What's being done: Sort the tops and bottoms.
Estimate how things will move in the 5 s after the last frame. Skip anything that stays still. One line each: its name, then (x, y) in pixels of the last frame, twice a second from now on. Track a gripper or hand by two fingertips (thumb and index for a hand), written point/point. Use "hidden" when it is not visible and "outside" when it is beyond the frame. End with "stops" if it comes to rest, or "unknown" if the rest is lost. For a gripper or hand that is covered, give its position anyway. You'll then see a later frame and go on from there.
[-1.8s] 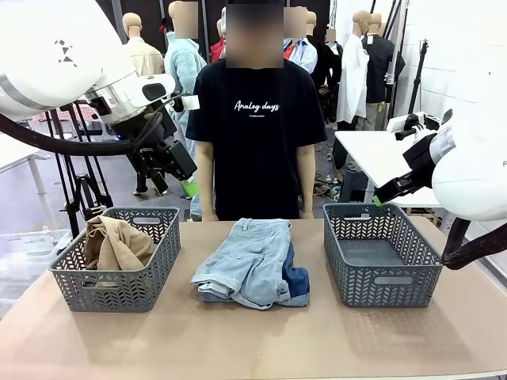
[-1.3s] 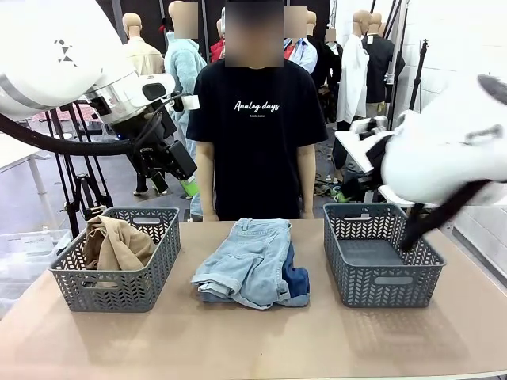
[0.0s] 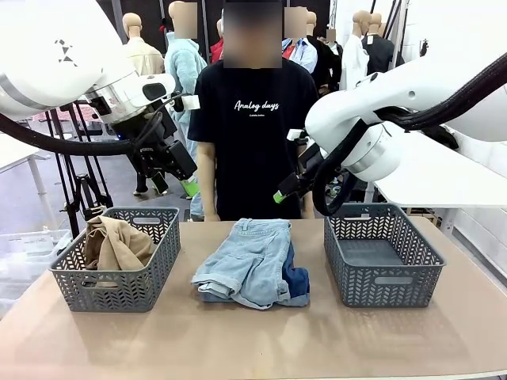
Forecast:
light blue denim shorts: (248, 264) (248, 264) (248, 264) (248, 264) (248, 264) (248, 264) (248, 264) (248, 263) (260, 243) (276, 215) (275, 210)
robot's right gripper: (298, 197)/(276, 200) (282, 206)/(262, 213) (276, 209)/(257, 218) (285, 218)/(264, 227) (294, 223)/(271, 232) (292, 235)/(269, 244) (282, 238)/(266, 244) (276, 241)/(271, 243) (279, 208)/(275, 210) (287, 168)/(282, 170) (288, 169)/(283, 171)

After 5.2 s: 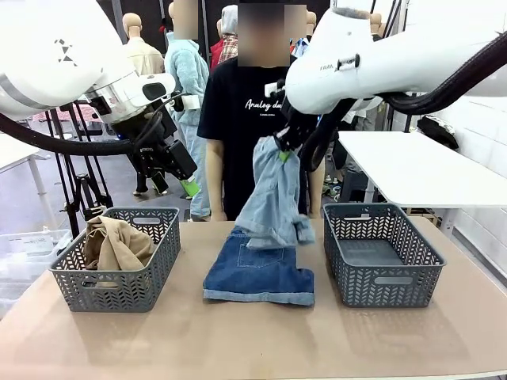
light blue denim shorts: (275, 201) (273, 135) (273, 133) (273, 133) (273, 133) (273, 133) (273, 133) (273, 133) (273, 133) (278, 130) (307, 117)
hand on the right: outside outside outside outside (344, 228)/(350, 234) (382, 186)/(389, 191) (382, 146)/(387, 158) (369, 144)/(373, 162) (368, 148)/(374, 167) stops
robot's right gripper: (288, 153)/(283, 154) (290, 92)/(285, 94) (289, 91)/(284, 93) (289, 91)/(284, 93) (289, 91)/(284, 93) (289, 91)/(284, 93) (289, 91)/(284, 93) (289, 91)/(284, 93) (289, 91)/(284, 93) (289, 91)/(284, 92) (327, 66)/(321, 67)

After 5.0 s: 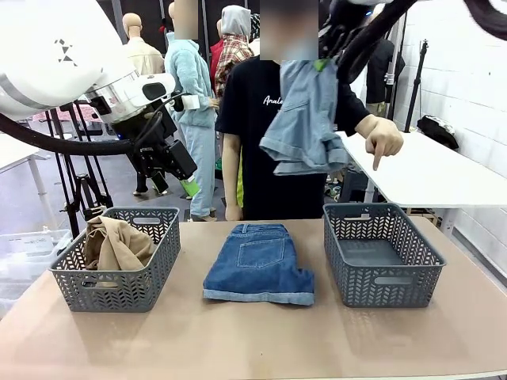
light blue denim shorts: (307, 117) (367, 150) (365, 161) (375, 195) (377, 224) (378, 244) (377, 250) (376, 250) (375, 248) stops
hand on the right: (369, 151)/(375, 170) (387, 163)/(392, 176) outside outside outside outside outside outside outside outside outside
robot's right gripper: (327, 66)/(321, 67) (385, 100)/(379, 102) (386, 111)/(380, 113) (393, 142)/(387, 144) (393, 188)/(387, 190) (382, 223)/(376, 225) (375, 234)/(370, 235) (375, 239)/(370, 240) (379, 232)/(366, 234) (388, 206)/(358, 210) (388, 206)/(357, 210)

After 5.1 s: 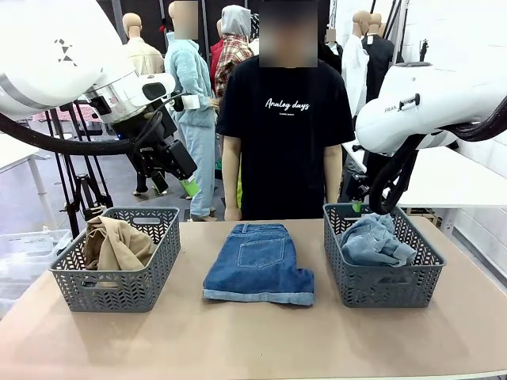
robot's left gripper: (194, 194)/(167, 190) (194, 194)/(167, 190) (194, 194)/(167, 190) (194, 194)/(167, 190) (194, 194)/(167, 190) (194, 194)/(167, 190) (194, 194)/(167, 190) (194, 194)/(167, 190) (194, 194)/(167, 190) (200, 206)/(173, 201) (217, 249)/(191, 244)
robot's right gripper: (388, 206)/(357, 210) (388, 206)/(357, 210) (388, 206)/(357, 210) (387, 205)/(356, 209) (382, 182)/(353, 186) (366, 175)/(341, 179) (362, 175)/(338, 179) (349, 159)/(328, 166) (361, 153)/(340, 160) (357, 154)/(335, 161) (357, 154)/(335, 161)

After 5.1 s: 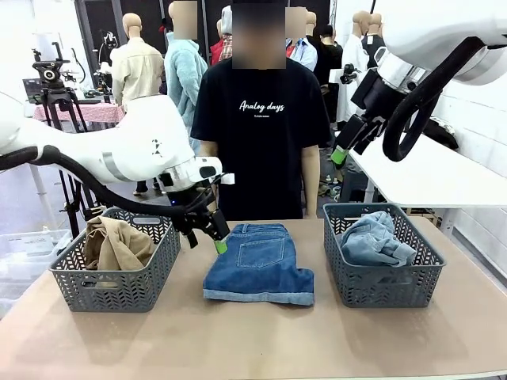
dark blue denim shorts: (258, 268) (258, 268) (258, 268) (258, 268) (258, 268) (258, 268) (258, 268) (259, 267) (259, 265) (260, 264) (268, 242)
robot's left gripper: (221, 252)/(196, 246) (223, 252)/(197, 246) (251, 252)/(225, 247) (265, 261)/(239, 254) (266, 265)/(242, 256) (272, 283)/(253, 265) (272, 277)/(254, 259) (271, 281)/(254, 264) (267, 281)/(257, 272) (264, 277)/(262, 276) (268, 225)/(266, 224)

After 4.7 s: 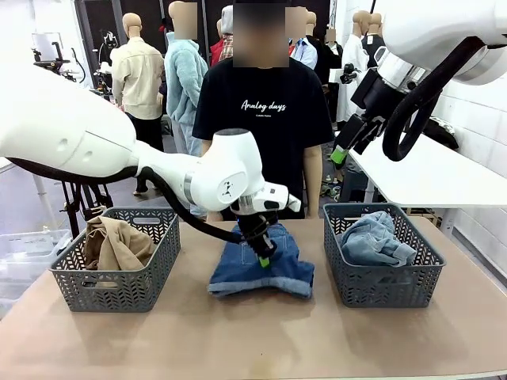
dark blue denim shorts: (261, 263) (263, 232) (257, 220) (254, 210) (247, 183) (245, 176) stops
hand on the right: outside outside outside outside outside outside outside (382, 203)/(391, 205) (384, 156)/(392, 166) (374, 155)/(381, 173) (369, 161)/(375, 181)
robot's left gripper: (266, 263)/(265, 262) (263, 207)/(262, 206) (251, 195)/(250, 193) (245, 170)/(244, 169) (234, 134)/(232, 133) stops

